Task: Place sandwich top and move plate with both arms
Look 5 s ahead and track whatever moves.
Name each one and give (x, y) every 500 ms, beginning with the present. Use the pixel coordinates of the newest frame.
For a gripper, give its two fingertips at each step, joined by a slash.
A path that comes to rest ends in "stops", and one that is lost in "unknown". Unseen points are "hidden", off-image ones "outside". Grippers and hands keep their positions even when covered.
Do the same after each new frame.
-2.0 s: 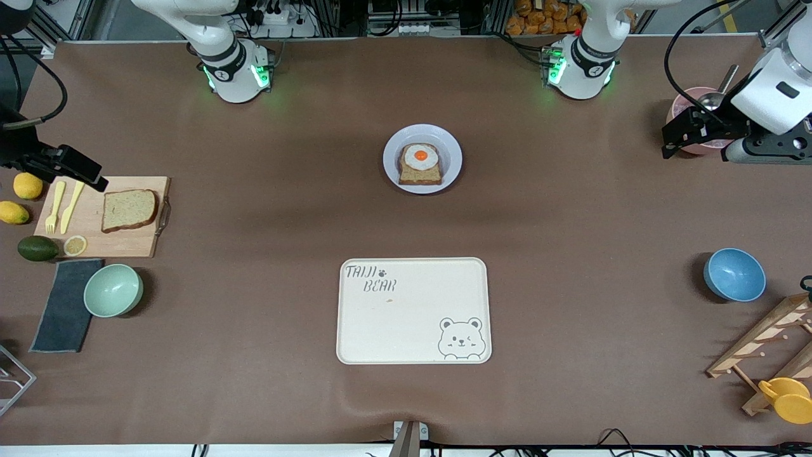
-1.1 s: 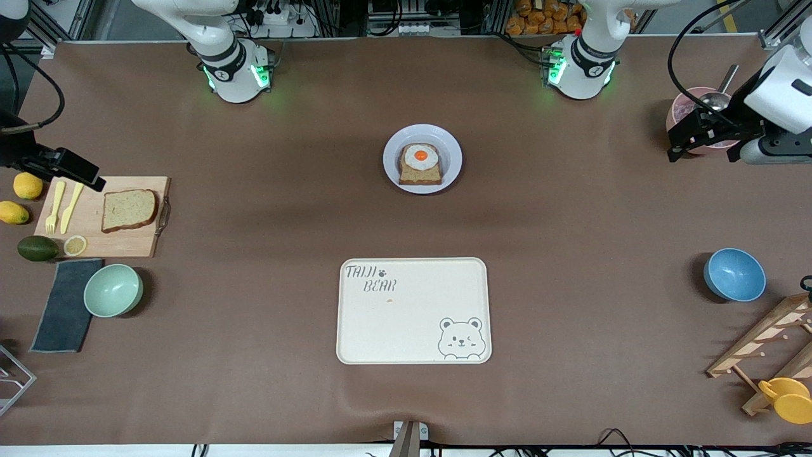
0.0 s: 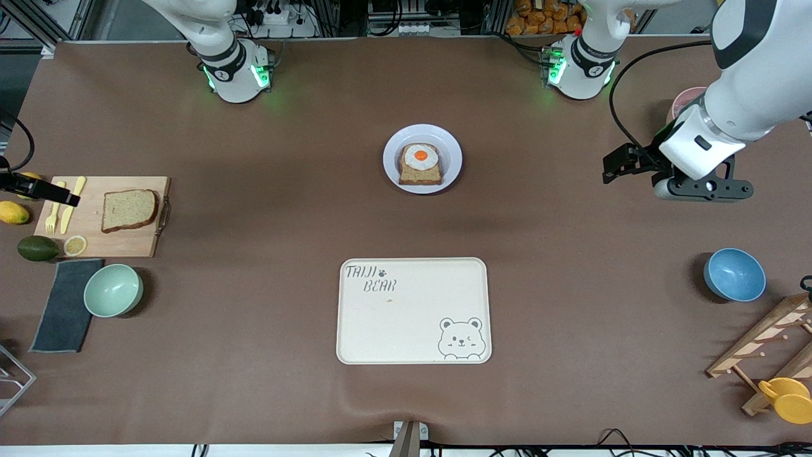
plain bread slice: (129, 209) (129, 209) (129, 209) (129, 209) (129, 209) (129, 209) (129, 210) (129, 210) (133, 213) (159, 215) (204, 214)
robot's left gripper: (605, 181)/(650, 183) (619, 193)/(662, 193) (615, 193)/(658, 194) (615, 193)/(658, 194) (615, 193)/(658, 194) (592, 187)/(634, 190) (546, 179)/(585, 185) (540, 188)/(578, 193) stops
robot's right gripper: (39, 193)/(77, 202) (36, 204)/(70, 208) (57, 211)/(88, 212) (74, 222)/(101, 219) (81, 220)/(104, 217) (94, 220)/(111, 217) (104, 220)/(110, 219) (105, 221)/(107, 220) (99, 221)/(99, 221) (129, 224)/(130, 223) (172, 226)/(172, 225)

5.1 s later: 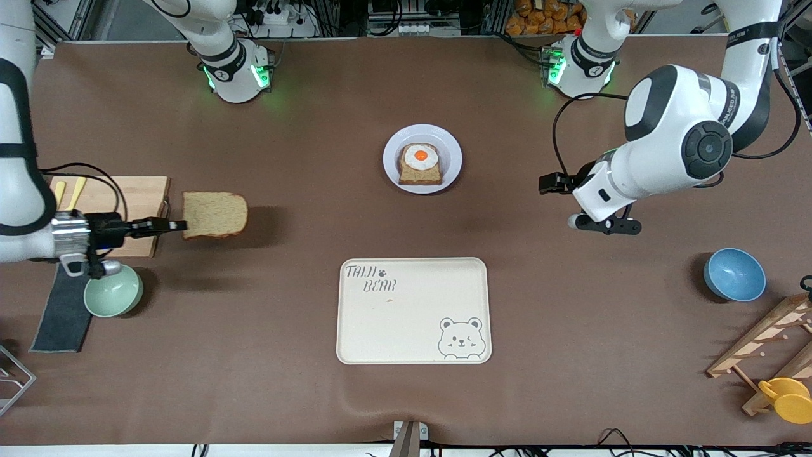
plain bread slice: (214, 213) (282, 204) (345, 195) (390, 175) (408, 159) (414, 155) (421, 156) (424, 156) stops
robot's left gripper: (542, 190)/(579, 195) (550, 194)/(587, 198) (549, 194)/(587, 198) (549, 194)/(586, 197) (549, 194)/(586, 197) (549, 194)/(586, 197) (547, 192)/(584, 195) (528, 184)/(560, 187) (529, 185)/(555, 192) (499, 180)/(523, 187) (487, 174)/(511, 181)
robot's right gripper: (186, 225)/(187, 225) (257, 217)/(258, 216) (318, 204)/(319, 204) (367, 184)/(368, 184) (390, 165)/(391, 165) (392, 164)/(393, 163) (400, 163)/(400, 162) (405, 163)/(406, 163) (402, 167)/(408, 164) (395, 179)/(406, 175) (378, 192)/(389, 188)

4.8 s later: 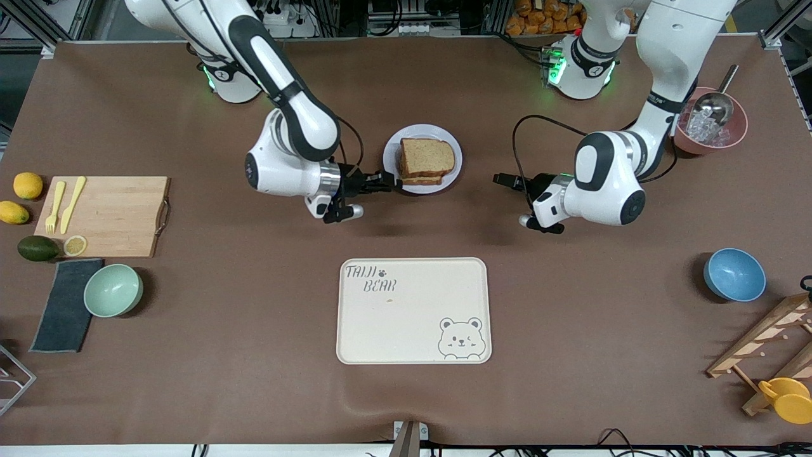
plain bread slice: (428, 157) (428, 157) (428, 157) (428, 157) (426, 157) (420, 156) (415, 156) (415, 156) (417, 155) (424, 163) (428, 177)
white round plate: (422, 159) (422, 159) (422, 159) (422, 159) (422, 159) (422, 159) (422, 159) (422, 159) (425, 158) (430, 166) (436, 178)
bread slice with fried egg: (420, 165) (420, 165) (420, 165) (420, 165) (420, 165) (420, 165) (420, 165) (420, 165) (421, 164) (427, 172) (433, 184)
robot's left gripper: (494, 179)/(518, 185) (478, 170)/(501, 176) (467, 165)/(491, 171) (465, 160)/(489, 166) (454, 159)/(478, 164) (448, 157)/(471, 162) (442, 155)/(464, 162) (444, 155)/(459, 161) (446, 158)/(448, 159) (451, 164)/(453, 164) (458, 174)/(460, 174)
robot's right gripper: (391, 187)/(401, 183) (334, 205)/(345, 202) (252, 217)/(267, 213) (175, 223)/(199, 218) (101, 181)/(145, 179) (48, 153)/(99, 152) (55, 168)/(106, 169) (61, 172)/(111, 172) stops

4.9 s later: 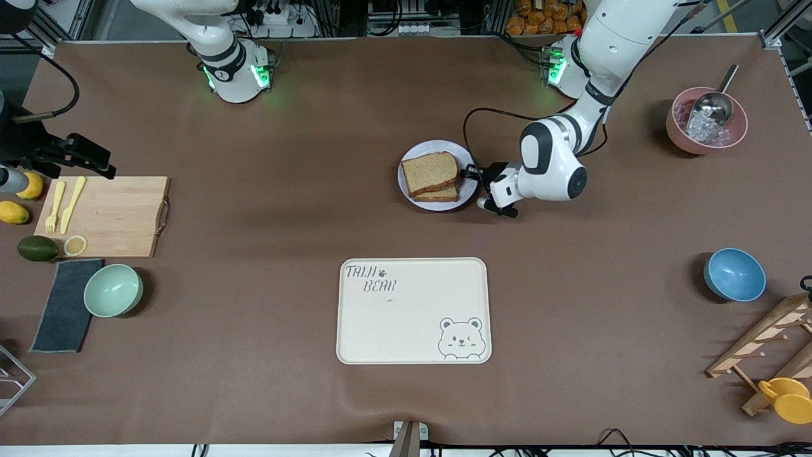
plain bread slice: (430, 174) (420, 187) (410, 234) (405, 277) (402, 295) (399, 308) (397, 315) stops
white round plate: (438, 175) (428, 186) (418, 229) (412, 270) (410, 288) (408, 300) (405, 306) stops
bread slice with fried egg: (435, 182) (426, 195) (418, 240) (413, 281) (411, 299) (409, 311) (407, 316) stops
robot's left gripper: (459, 174)/(461, 174) (450, 180)/(451, 180) (437, 217)/(438, 216) (430, 255)/(431, 254) (424, 272)/(425, 271) (421, 282)/(422, 281) (416, 289)/(426, 280) (420, 290)/(436, 276) (432, 274)/(450, 261) (477, 270)/(497, 260) (547, 268)/(574, 264)

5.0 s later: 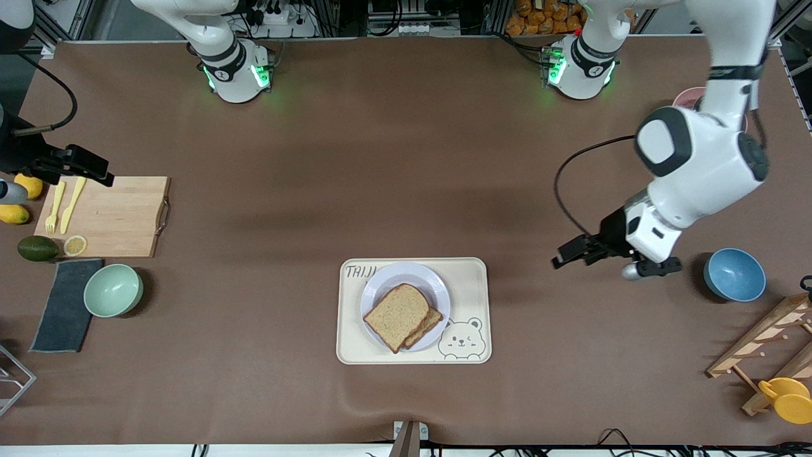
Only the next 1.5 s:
robot's left gripper: (553, 266)/(582, 263) (621, 226)/(665, 228) (650, 190)/(699, 196) (669, 163)/(725, 172)

